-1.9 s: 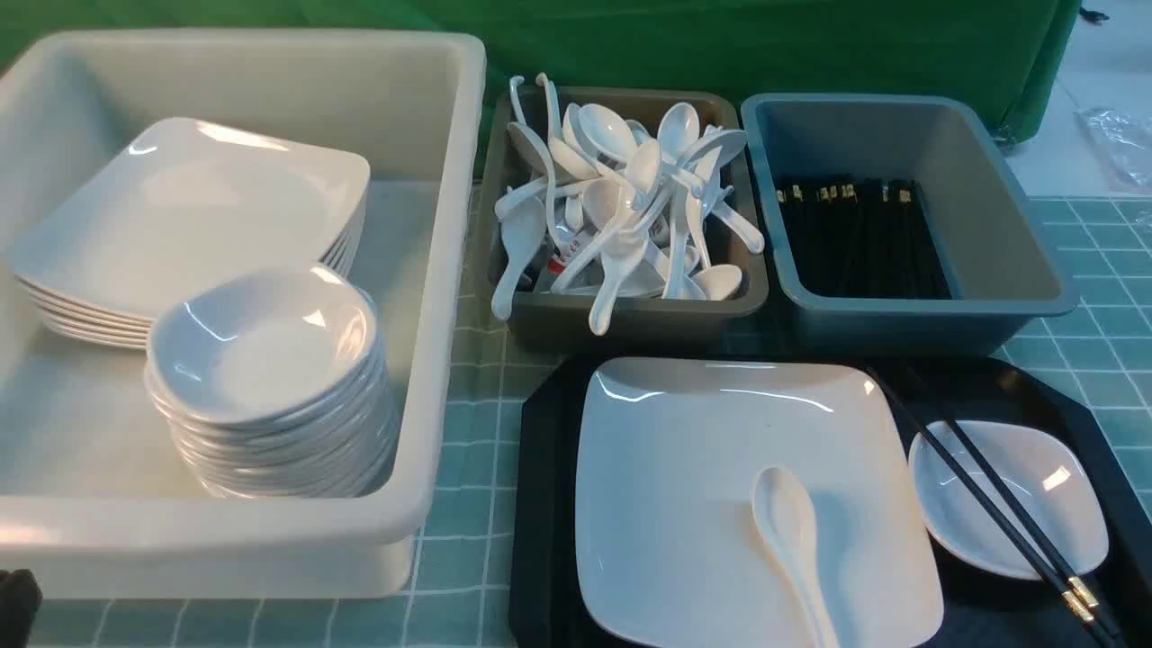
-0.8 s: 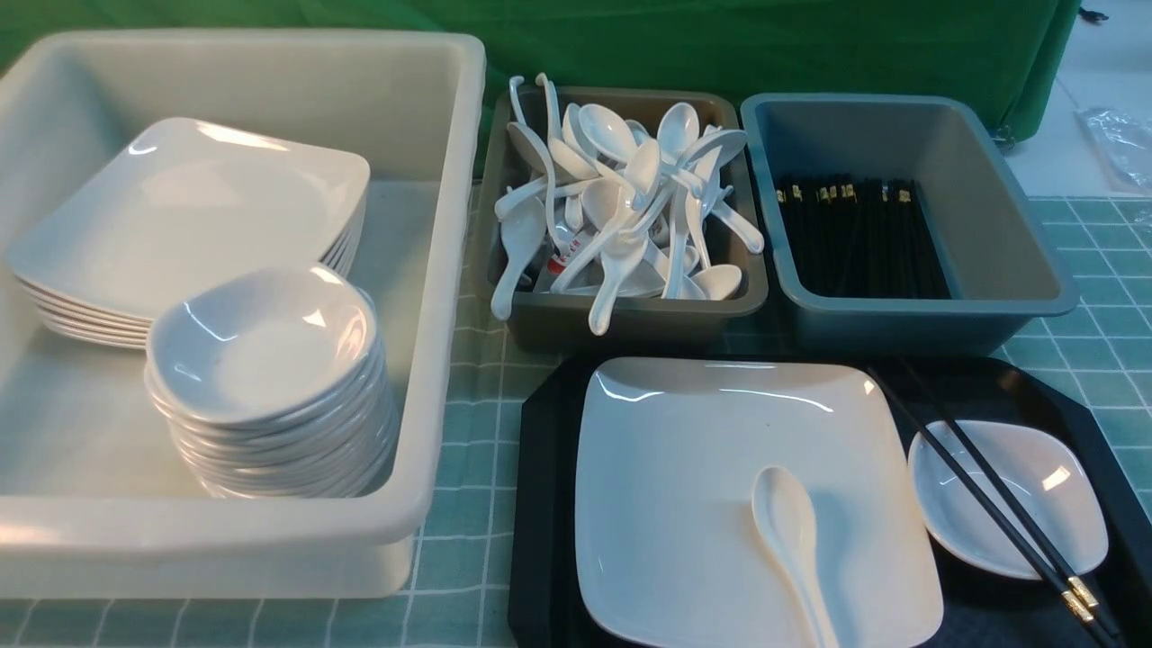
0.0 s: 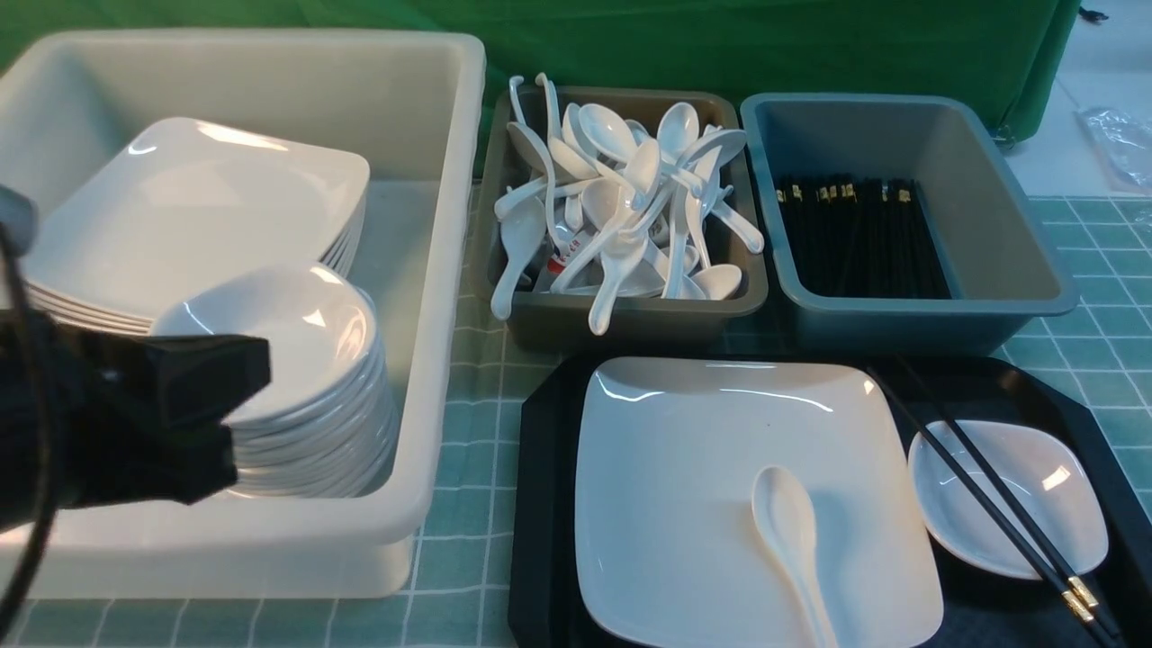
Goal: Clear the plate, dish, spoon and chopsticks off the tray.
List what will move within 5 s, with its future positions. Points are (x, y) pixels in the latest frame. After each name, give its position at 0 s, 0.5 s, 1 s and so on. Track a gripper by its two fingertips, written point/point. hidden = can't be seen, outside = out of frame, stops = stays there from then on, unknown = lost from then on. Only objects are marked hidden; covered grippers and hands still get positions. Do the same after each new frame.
black chopsticks: (1001, 504) (1001, 504) (1001, 504) (1001, 504) (1001, 504) (1017, 495) (950, 197) (839, 185) (867, 221) (878, 236) (878, 236)
robot's left gripper: (243, 360)/(246, 361) (305, 389)/(308, 390) (374, 438)/(376, 440) (330, 437)/(332, 440) (321, 418)/(323, 421) (320, 418)/(323, 421) (285, 330)/(288, 332) (284, 343)/(287, 346) (289, 347)/(292, 349) (299, 349)/(302, 351) (307, 363)/(310, 365)
robot's right gripper: outside outside (1075, 535)/(1119, 518) (982, 511)/(1037, 490) (966, 522)/(1018, 504) (979, 522)/(991, 515) (902, 193)/(917, 190) (823, 146)/(873, 149) (996, 253)/(1040, 236) (990, 568)/(1034, 511) (952, 580)/(986, 521)

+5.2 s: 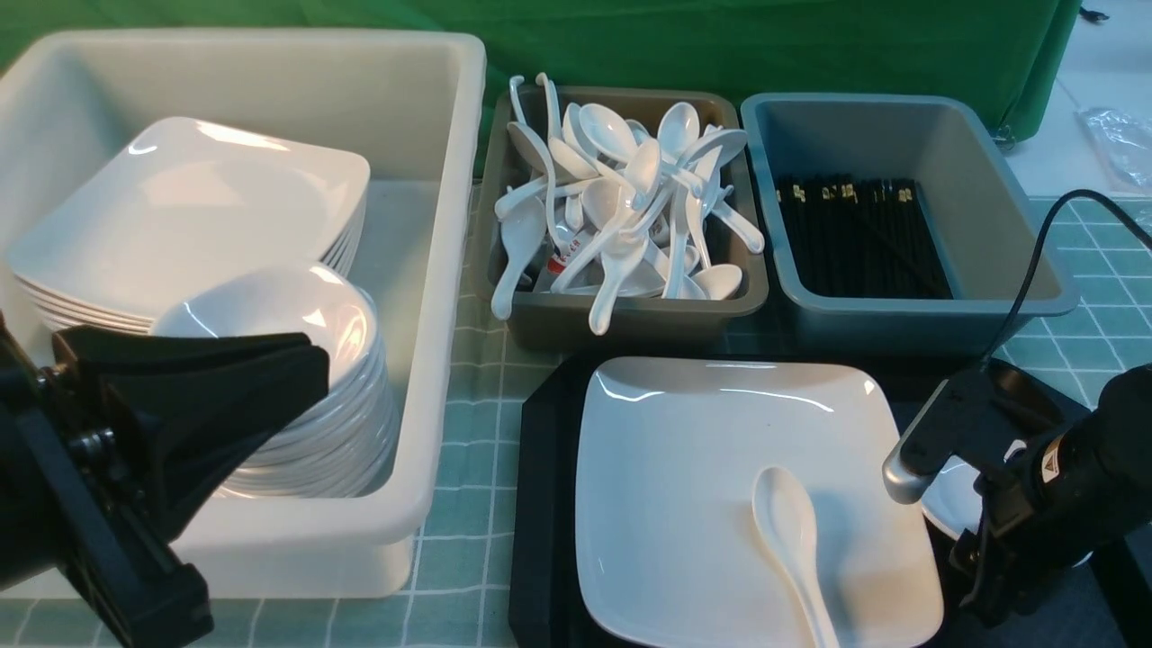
small white dish: (1004, 504) (836, 414) (668, 324) (500, 234) (365, 290) (258, 334) stops
robot's left gripper: (306, 364)/(309, 367) (309, 370)/(311, 373) (308, 374)/(311, 377) outside outside outside (128, 500)/(131, 503) (557, 509)/(557, 509) (843, 622)/(855, 629) (787, 574)/(869, 605) (756, 579)/(805, 603)
robot's right gripper: (950, 578)/(982, 524) (957, 557)/(968, 532) (977, 455)/(982, 448) (447, 309)/(452, 298) (196, 364)/(200, 349) (291, 407)/(324, 315) (659, 302)/(673, 285) outside outside outside outside

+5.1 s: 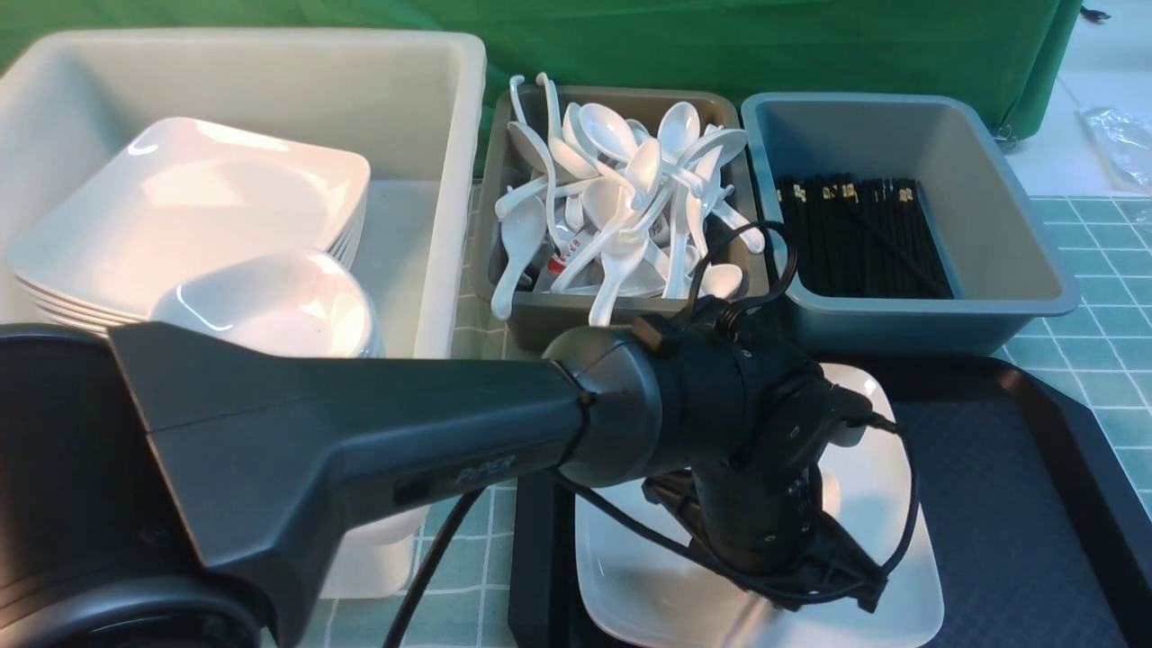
white soup spoon: (787, 554) (788, 493) (673, 50) (585, 82) (585, 118) (587, 131) stops
white square plate: (752, 506) (752, 506) (752, 506) (752, 506) (752, 506) (752, 506) (752, 506) (754, 505) (757, 499) (759, 487) (628, 411)
robot's left gripper: (753, 581)/(787, 599) (766, 499)/(783, 511) (651, 53)/(668, 59) (575, 49)/(591, 54) (529, 70)/(583, 89) (663, 180)/(663, 181) (633, 615)/outside (632, 572)/outside (633, 580)/(619, 609) (709, 571)/(708, 576) (716, 480)/(716, 487)

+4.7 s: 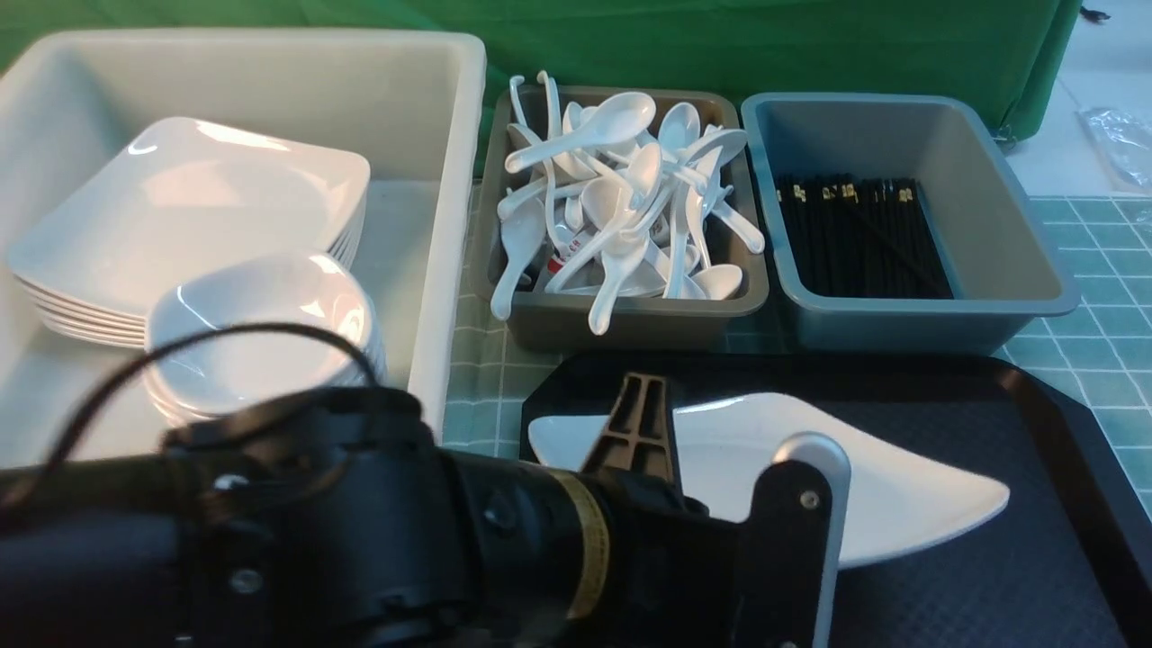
white square plate: (760, 482) (541, 364) (322, 246) (156, 155) (198, 176) (198, 189) (193, 214) stops
robot's left gripper: (705, 550)/(704, 556) (703, 310)/(704, 319) (220, 45)/(223, 51) (174, 164)/(175, 169) (190, 203)/(190, 207) (182, 206)/(185, 232) (166, 165)/(183, 223) (146, 15)/(149, 17) (29, 316)/(31, 317) (94, 442)/(96, 443) (94, 444)/(96, 445)

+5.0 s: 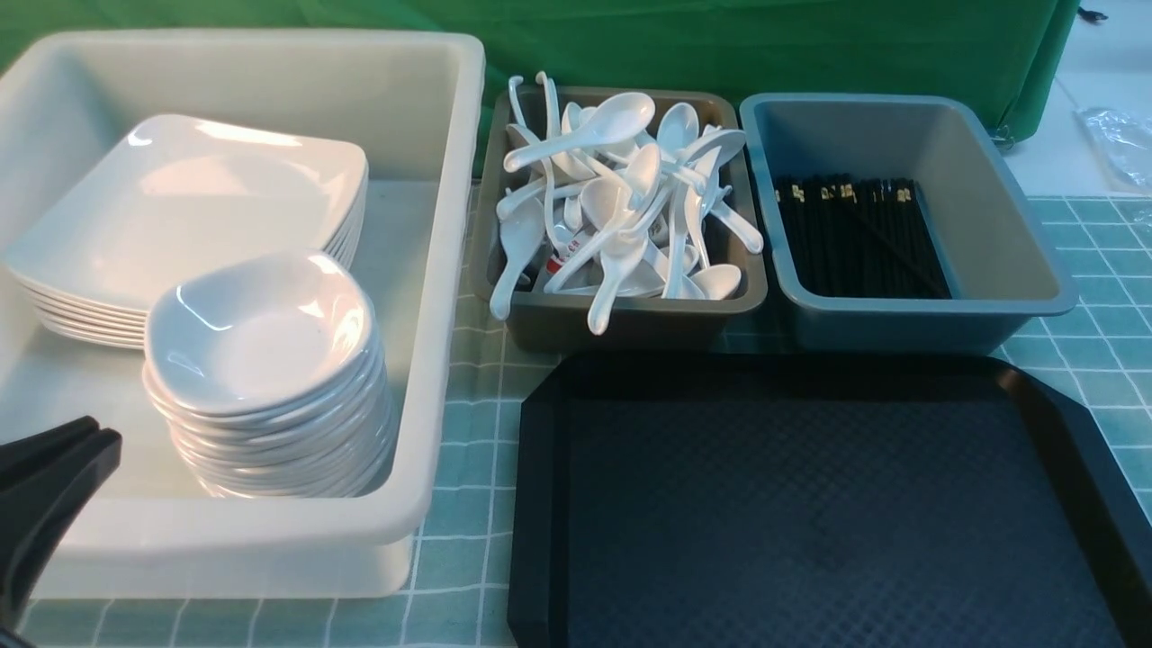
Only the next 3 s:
robot's left gripper: (94, 444)/(96, 445) (94, 444)/(96, 445) (94, 444)/(96, 446) (42, 401)/(45, 402) outside (2, 597)/(5, 597) (2, 597)/(5, 597)

